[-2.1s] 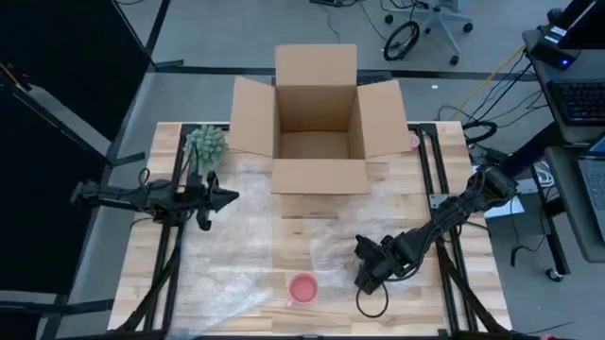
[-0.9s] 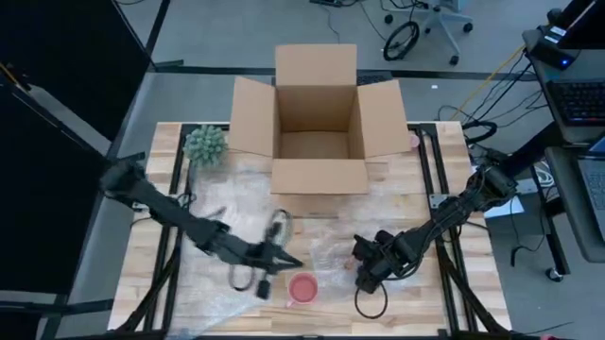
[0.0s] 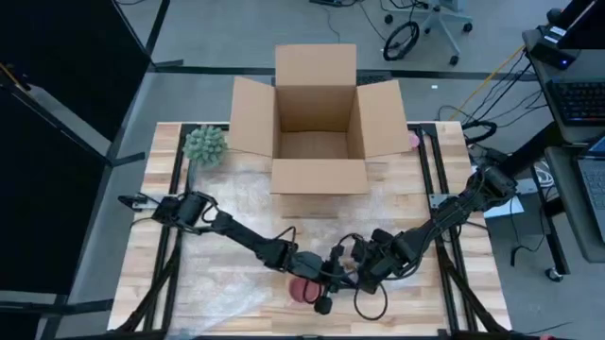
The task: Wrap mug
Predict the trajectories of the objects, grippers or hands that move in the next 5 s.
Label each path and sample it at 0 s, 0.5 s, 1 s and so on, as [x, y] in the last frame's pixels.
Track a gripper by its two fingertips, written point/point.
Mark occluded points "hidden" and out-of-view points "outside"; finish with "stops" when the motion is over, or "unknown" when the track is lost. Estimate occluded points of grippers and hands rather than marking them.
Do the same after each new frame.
left gripper: [356, 282]/[355, 285] [361, 276]/[360, 280] [363, 271]/[362, 274] [365, 269]/[364, 272] [364, 272]/[363, 275] stops
right gripper: [359, 263]/[361, 267] [360, 267]/[362, 271] [363, 269]/[365, 272] [365, 267]/[367, 270] [365, 268]/[367, 271] [365, 269]/[367, 273] [370, 273]/[372, 277] [368, 269]/[370, 273] [368, 267]/[370, 271] stops

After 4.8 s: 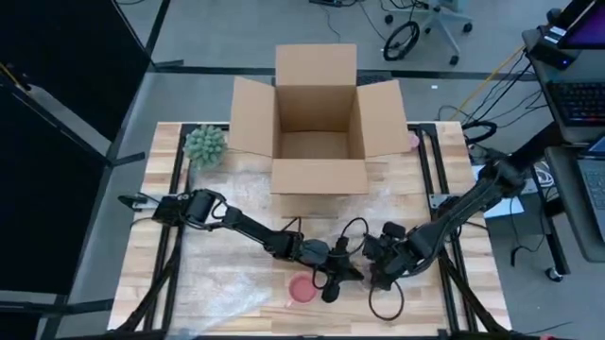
clear bubble wrap sheet: [372, 264] [372, 264] [372, 264] [373, 265] [374, 266] [376, 268] [380, 270] [383, 273] stops
pink mug: [370, 268] [369, 267] [369, 267] hidden hidden hidden hidden hidden [381, 278] stops
right gripper: [370, 263]/[372, 267] [365, 265]/[367, 269] [366, 265]/[367, 269] [366, 266]/[368, 270] [366, 266]/[368, 270] [367, 267]/[369, 271] [368, 269]/[370, 272] [369, 270]/[371, 274] stops

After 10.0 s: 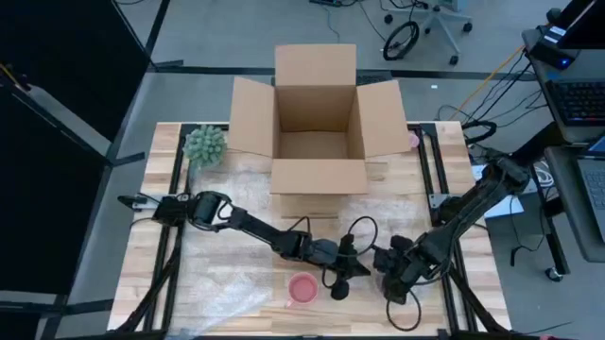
left gripper: [371, 272]/[370, 275] [371, 272]/[370, 275] [371, 272]/[370, 275] [371, 272]/[370, 275] [372, 272]/[371, 275] [375, 265]/[374, 268] [373, 270]/[372, 273] [375, 260]/[375, 264] [378, 255]/[377, 258] [387, 277]/[386, 280] [386, 278]/[385, 280]
right gripper: [384, 276]/[386, 280] [389, 247]/[391, 251] [384, 215]/[386, 218] [384, 205]/[385, 209] [385, 202]/[386, 206] [381, 200]/[381, 204] [382, 227]/[383, 230] [392, 259]/[394, 262] [399, 287]/[401, 291] [394, 291]/[399, 301] [403, 294]/[408, 308]

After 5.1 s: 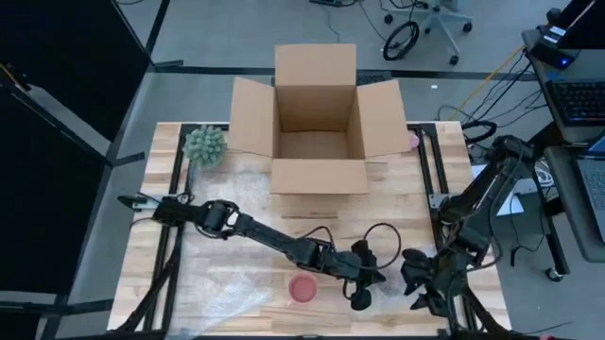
right gripper: [405, 295]/[410, 309] [410, 293]/[416, 307] [400, 260]/[405, 276] [390, 257]/[393, 272] [382, 267]/[384, 281] [380, 275]/[382, 280] [381, 275]/[382, 280] [381, 266]/[385, 280] [385, 249]/[393, 280] [391, 266]/[396, 293] [386, 264]/[390, 291]

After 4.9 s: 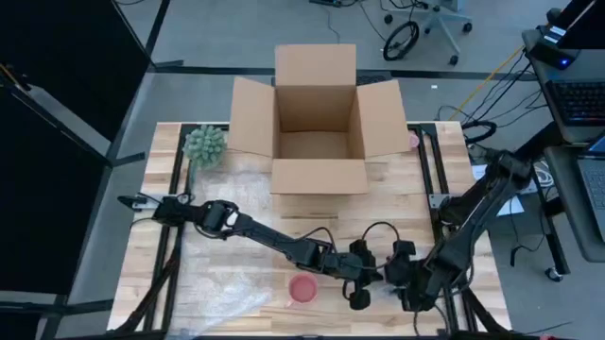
left gripper: [384, 277]/[383, 280] [384, 277]/[383, 280] [384, 277]/[383, 280] [384, 277]/[383, 280] [384, 277]/[383, 280] [384, 278]/[383, 280] [386, 285]/[385, 288] [389, 293]/[388, 296] [390, 286]/[390, 289] [392, 279]/[391, 281] [393, 276]/[392, 279]
right gripper: [386, 263]/[390, 292] [385, 268]/[389, 289] [384, 273]/[387, 286] [384, 279]/[386, 284] [387, 280]/[389, 285] [389, 279]/[391, 285] [389, 278]/[391, 284] [389, 278]/[390, 283] [389, 273]/[392, 284] [390, 267]/[394, 285] [394, 248]/[399, 278]

